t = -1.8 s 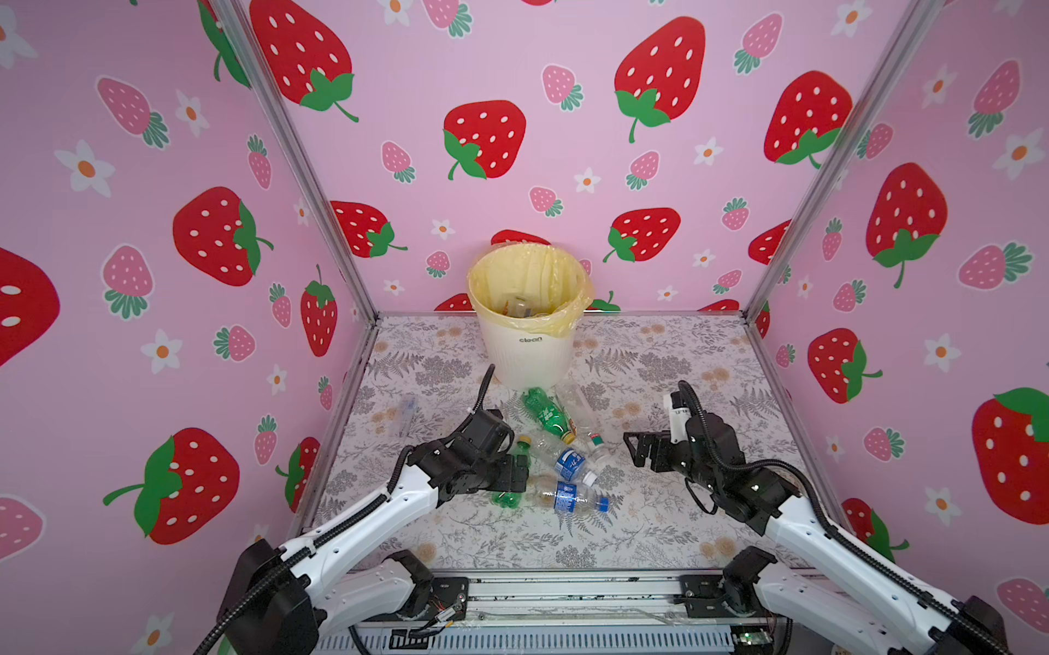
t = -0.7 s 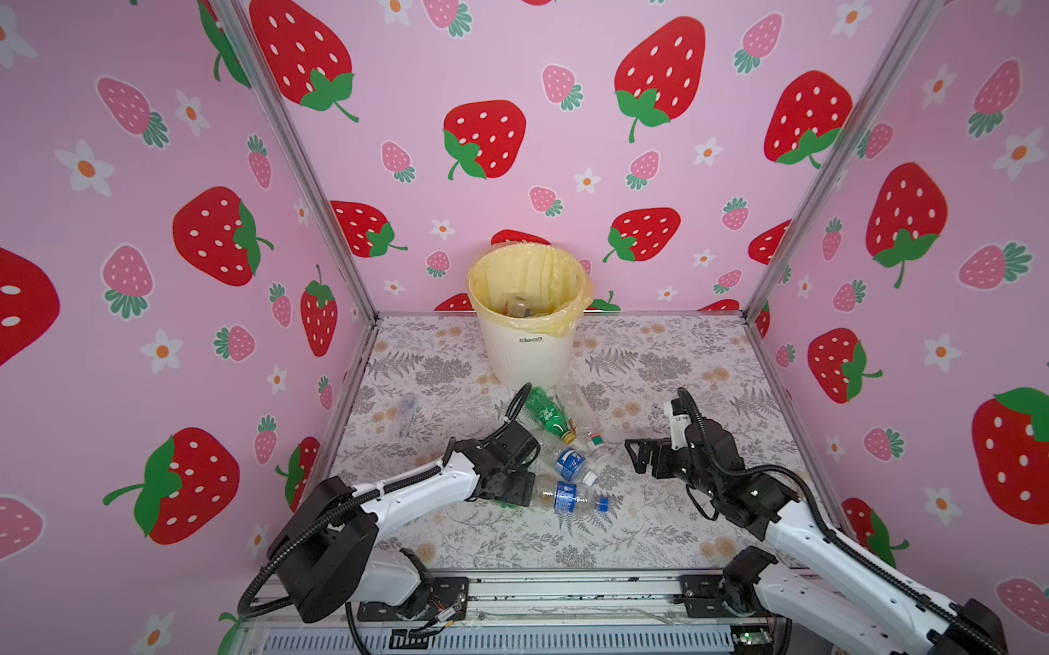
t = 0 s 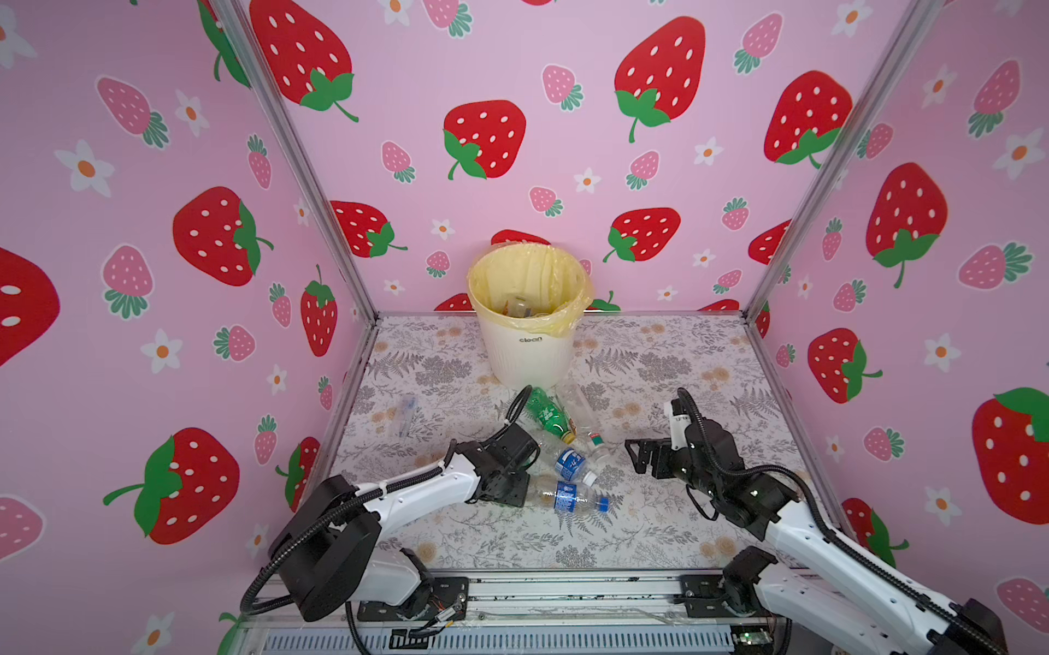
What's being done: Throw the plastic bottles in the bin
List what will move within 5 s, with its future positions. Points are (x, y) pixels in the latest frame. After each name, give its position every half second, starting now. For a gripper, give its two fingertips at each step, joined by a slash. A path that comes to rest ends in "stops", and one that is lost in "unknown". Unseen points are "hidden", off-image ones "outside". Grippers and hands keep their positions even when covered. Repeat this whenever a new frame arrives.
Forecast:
green bottle with yellow cap: (513, 475) (512, 464) (511, 447) (503, 413) (487, 374) (473, 333) (451, 331) (446, 348) (467, 291) (514, 290) (503, 311)
robot's left gripper: (496, 486)/(521, 492) (493, 484)/(517, 490) (494, 475)/(519, 477) (492, 438)/(517, 438) (480, 403)/(503, 396) (471, 359)/(490, 350) (450, 352)/(467, 345) (450, 373)/(467, 365) (451, 335)/(470, 327) (486, 265)/(522, 253) (457, 291)/(497, 282)
robot's right gripper: (627, 442)/(661, 443) (627, 442)/(662, 444) (628, 442)/(662, 444) (633, 444)/(669, 447) (638, 433)/(677, 434) (638, 427)/(679, 427) (631, 424)/(671, 423) stops

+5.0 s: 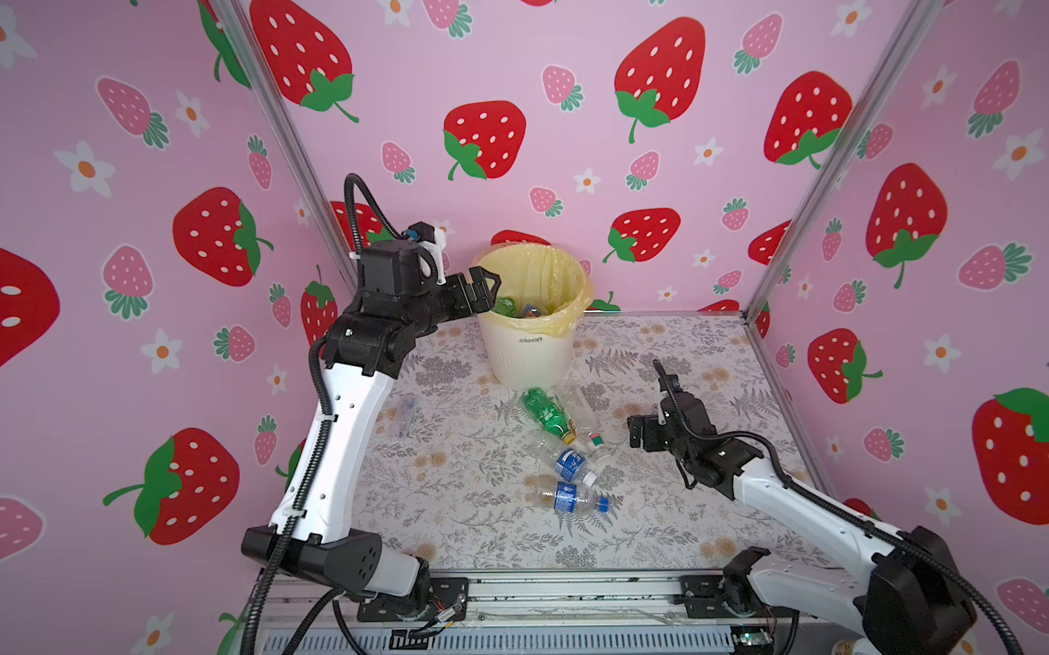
clear square bottle: (579, 413) (579, 413) (579, 413) (579, 413) (579, 413) (579, 413) (579, 413) (579, 413) (581, 413) (586, 406) (596, 393)
robot's left gripper: (458, 288)/(499, 279) (457, 347)/(495, 340) (447, 378)/(487, 372) (437, 393)/(478, 387) (437, 397)/(476, 388) (435, 395)/(474, 386) stops
robot's right gripper: (630, 418)/(670, 418) (624, 427)/(662, 425) (618, 433)/(653, 428) (604, 444)/(638, 439) (598, 447)/(627, 442) (594, 440)/(618, 437) (586, 442)/(610, 438) (585, 446)/(607, 443) (586, 444)/(601, 441) (589, 440)/(603, 438) (600, 430)/(614, 428)

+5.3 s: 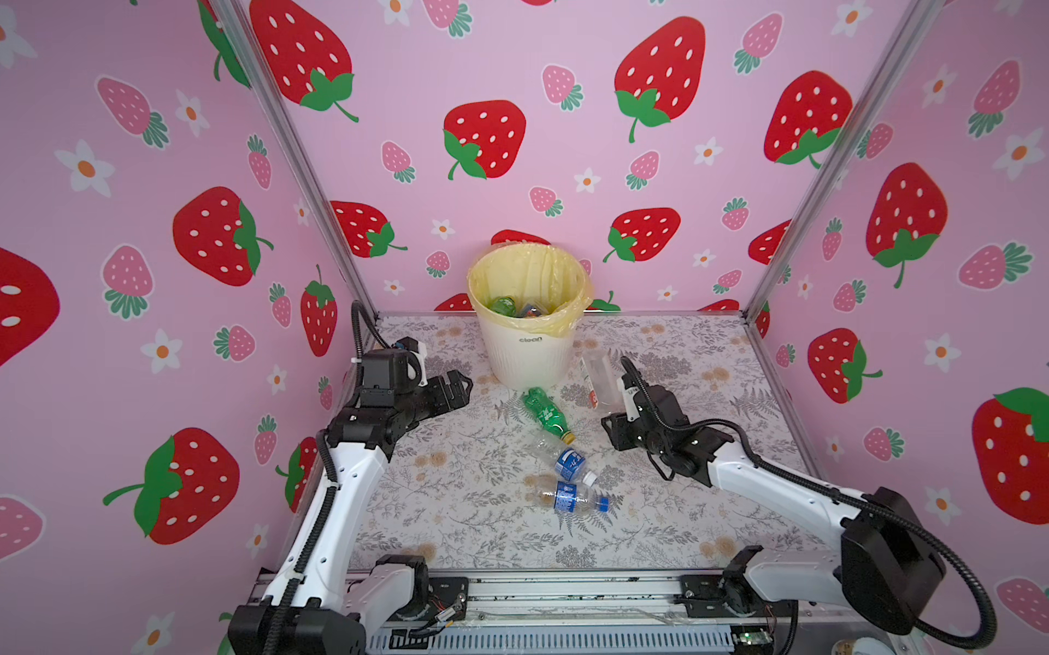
clear square bottle: (603, 386) (606, 364) (603, 326) (600, 301) (608, 317) (578, 303) (535, 285) (529, 296) stops
robot's left gripper: (433, 394)/(470, 382) (434, 395)/(470, 384) (434, 396)/(470, 384) (434, 396)/(470, 384) (434, 396)/(470, 384) (436, 396)/(472, 384) (434, 396)/(470, 383) (434, 396)/(469, 383) (435, 396)/(470, 383) (442, 396)/(477, 383) (464, 422)/(501, 409)
robot's right gripper: (604, 421)/(618, 419) (607, 403)/(621, 402) (602, 361)/(617, 359) (595, 338)/(610, 336) (605, 361)/(619, 359) (581, 328)/(595, 327) (531, 298)/(568, 294) (579, 326)/(619, 320) (598, 377)/(637, 373) (611, 400)/(649, 399) (619, 415)/(656, 415)

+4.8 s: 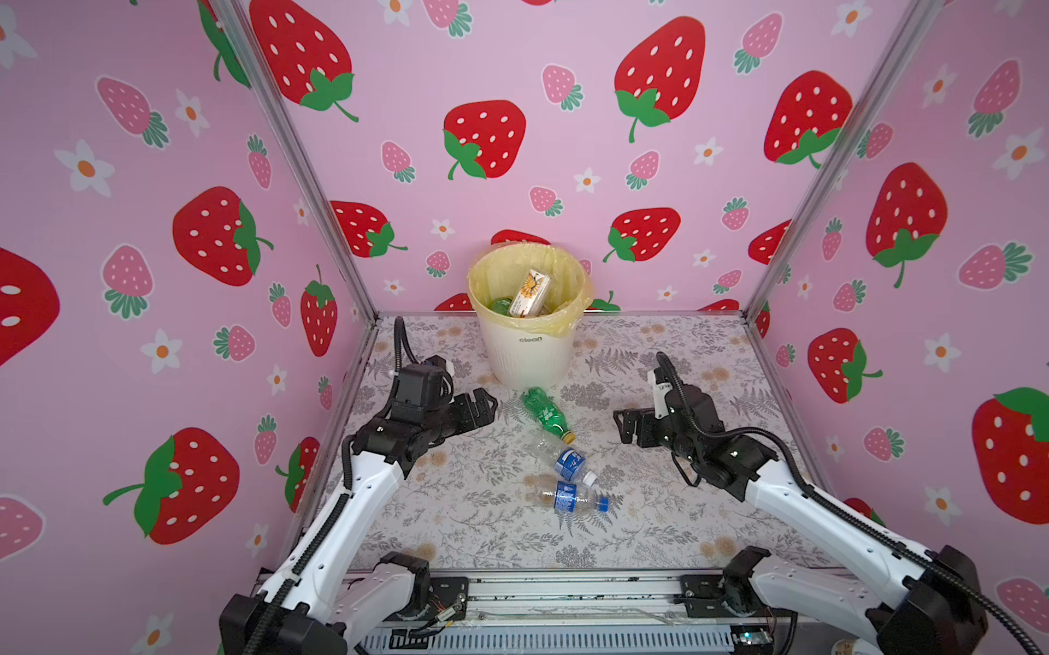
blue-label bottle with blue cap: (567, 496) (567, 496) (567, 496) (567, 496) (567, 496) (565, 500) (557, 513) (548, 518) (546, 516) (523, 486) (492, 465)
robot's left gripper: (459, 414)/(494, 401) (468, 446)/(505, 429) (486, 470)/(524, 453) (503, 487)/(543, 472) (527, 496)/(566, 479) (537, 503)/(572, 483) (532, 510)/(564, 489) (518, 510)/(542, 491) (515, 505)/(537, 488) (488, 479)/(506, 461) (459, 461)/(476, 442)
robot's right gripper: (616, 412)/(654, 412) (625, 422)/(661, 423) (636, 440)/(672, 441) (647, 450)/(682, 453) stops

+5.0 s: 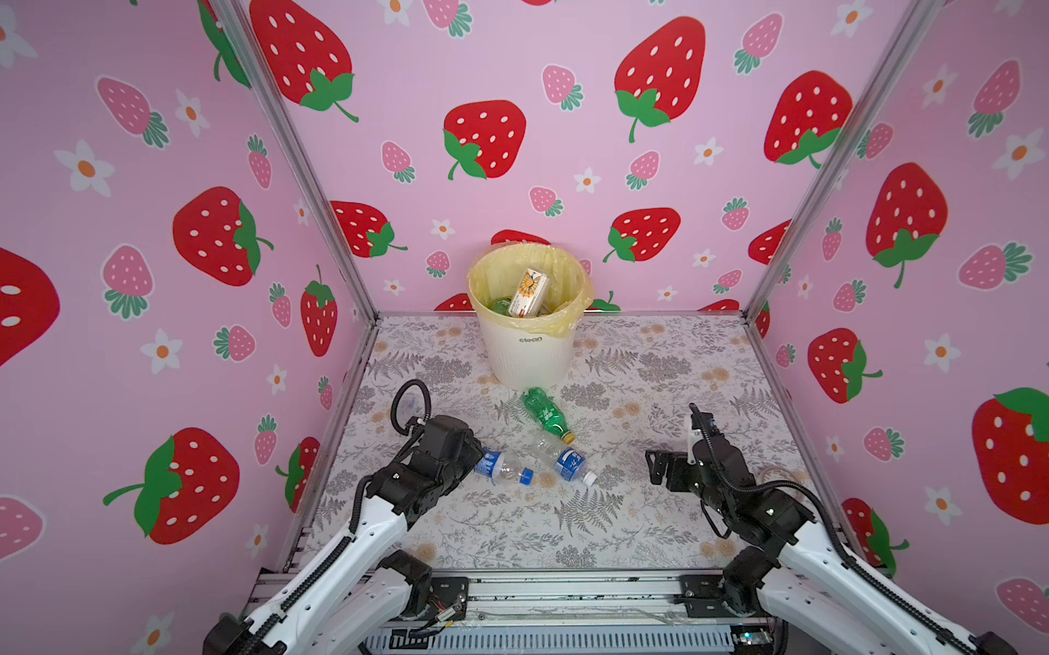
blue-label bottle with blue cap: (492, 465) (478, 414) (463, 396) (472, 295) (495, 291) (497, 301) stops
robot's left gripper: (459, 461)/(476, 441) (452, 387)/(471, 372) (425, 378)/(447, 366) (431, 272)/(454, 260) (451, 259)/(489, 243) (411, 281)/(455, 263) (424, 370)/(461, 352) (421, 400)/(456, 381) (417, 405)/(449, 382) (419, 404)/(450, 381) (412, 404)/(441, 379)
robot's right gripper: (649, 452)/(687, 457) (638, 430)/(678, 433) (635, 419)/(674, 421) (636, 414)/(675, 417) (638, 412)/(677, 415) (635, 408)/(673, 411) (627, 413)/(665, 414) (615, 427)/(649, 425) (590, 451)/(624, 443) (579, 462)/(612, 451) (569, 467)/(599, 455)

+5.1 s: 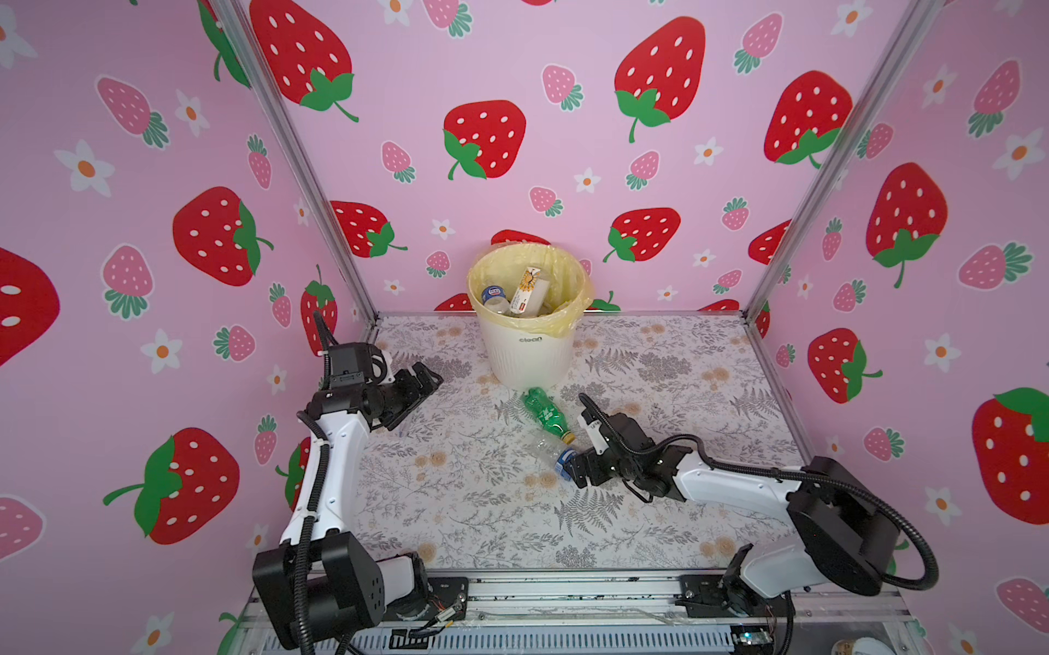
blue-label bottle with white cap: (562, 458) (562, 458) (564, 454) (566, 449) (581, 440) (604, 428) (630, 418) (622, 383) (573, 292) (546, 295) (556, 295)
robot's right gripper: (564, 466)/(594, 454) (556, 472)/(581, 460) (557, 471)/(576, 462) (560, 464)/(578, 456) (575, 453)/(594, 446) (596, 437)/(616, 433) (624, 424)/(645, 422) (619, 409)/(643, 405) (554, 276)/(598, 271) (563, 314)/(605, 307) (602, 367)/(642, 364)

